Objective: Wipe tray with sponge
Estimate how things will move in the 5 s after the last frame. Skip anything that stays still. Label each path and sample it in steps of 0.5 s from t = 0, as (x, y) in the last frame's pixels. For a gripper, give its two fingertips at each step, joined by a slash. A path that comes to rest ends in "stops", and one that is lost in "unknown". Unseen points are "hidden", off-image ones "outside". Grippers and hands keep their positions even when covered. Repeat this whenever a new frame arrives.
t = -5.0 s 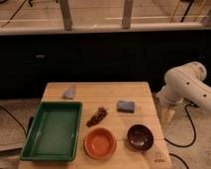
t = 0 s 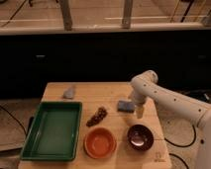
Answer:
robot's right gripper: (137, 116)/(127, 98) (135, 115)/(125, 98) (135, 115)/(125, 99) (134, 115)/(124, 99) (134, 115)/(123, 100) (134, 115)/(122, 100) (133, 115)/(122, 100) (132, 114)/(123, 101) (130, 110)/(125, 104) (128, 106)/(128, 105) (129, 105)/(128, 104)

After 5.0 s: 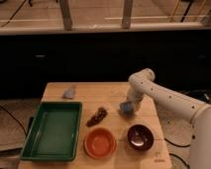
blue sponge: (127, 108) (126, 108) (125, 108) (124, 108) (124, 108) (123, 109) (122, 109) (121, 109) (120, 109) (119, 110) (118, 110)
robot's right gripper: (129, 105)/(128, 104) (127, 105)/(126, 103) (125, 106)/(122, 103) (123, 110)/(116, 100) (123, 111)/(112, 99) (120, 110)/(109, 98) (119, 112)/(105, 97) (123, 114)/(110, 99) (124, 116)/(111, 100) (125, 116)/(112, 101) (127, 117)/(114, 102)

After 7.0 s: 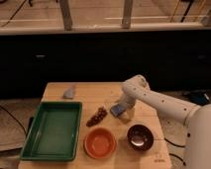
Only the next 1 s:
robot's right gripper: (128, 116)/(114, 102) (127, 116)/(114, 103) (122, 111)/(118, 107)

